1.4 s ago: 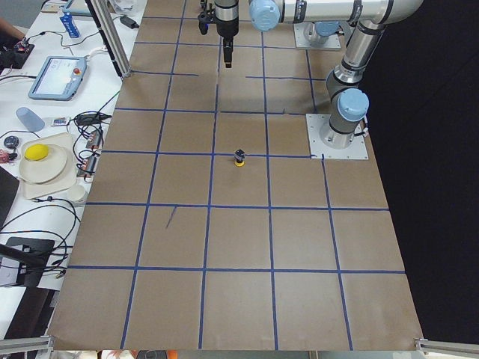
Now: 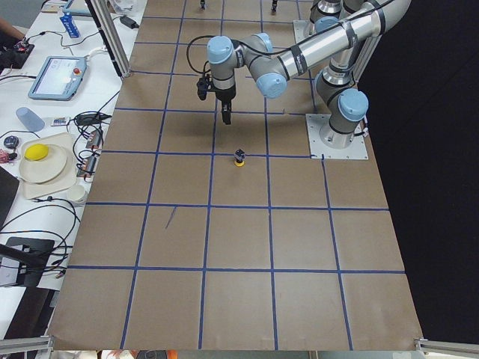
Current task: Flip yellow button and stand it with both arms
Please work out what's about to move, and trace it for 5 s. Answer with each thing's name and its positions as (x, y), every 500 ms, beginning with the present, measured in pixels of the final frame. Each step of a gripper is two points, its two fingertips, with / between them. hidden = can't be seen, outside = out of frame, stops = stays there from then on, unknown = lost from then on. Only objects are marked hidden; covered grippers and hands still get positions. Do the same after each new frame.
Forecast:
robot's left gripper: (229, 124)/(229, 107) (228, 143)/(237, 127) (230, 155)/(244, 141) (230, 162)/(244, 148) (233, 163)/(247, 150) (235, 163)/(247, 150) (238, 160)/(243, 155) (230, 150)/(235, 145) (222, 116)/(224, 109) (222, 66)/(220, 58) (227, 17)/(223, 9)

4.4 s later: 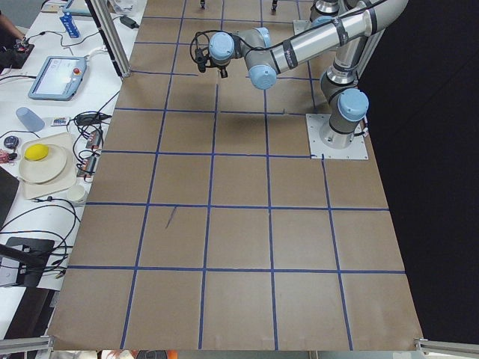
robot's left gripper: (222, 71)/(220, 64) (226, 21)/(223, 14) outside outside outside stops

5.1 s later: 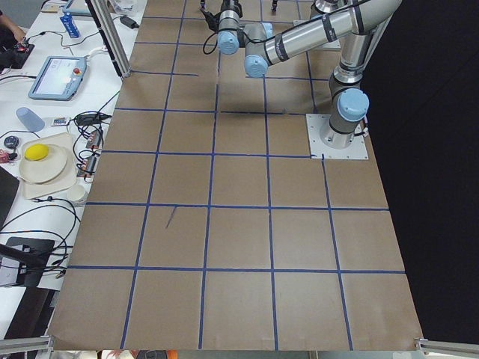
robot's left gripper: outside outside (234, 6)/outside (224, 37)/(213, 18) (221, 64)/(215, 47) (234, 71)/(233, 56) (247, 72)/(247, 58) (250, 71)/(249, 58) stops
robot's right gripper: outside outside outside outside outside outside outside outside outside outside (245, 2)/outside

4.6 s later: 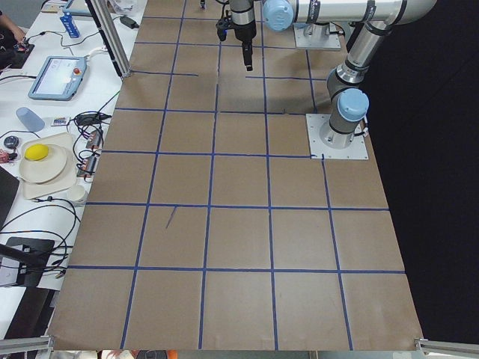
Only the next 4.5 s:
robot's right gripper: outside (246, 1)/outside outside outside outside outside outside outside stops

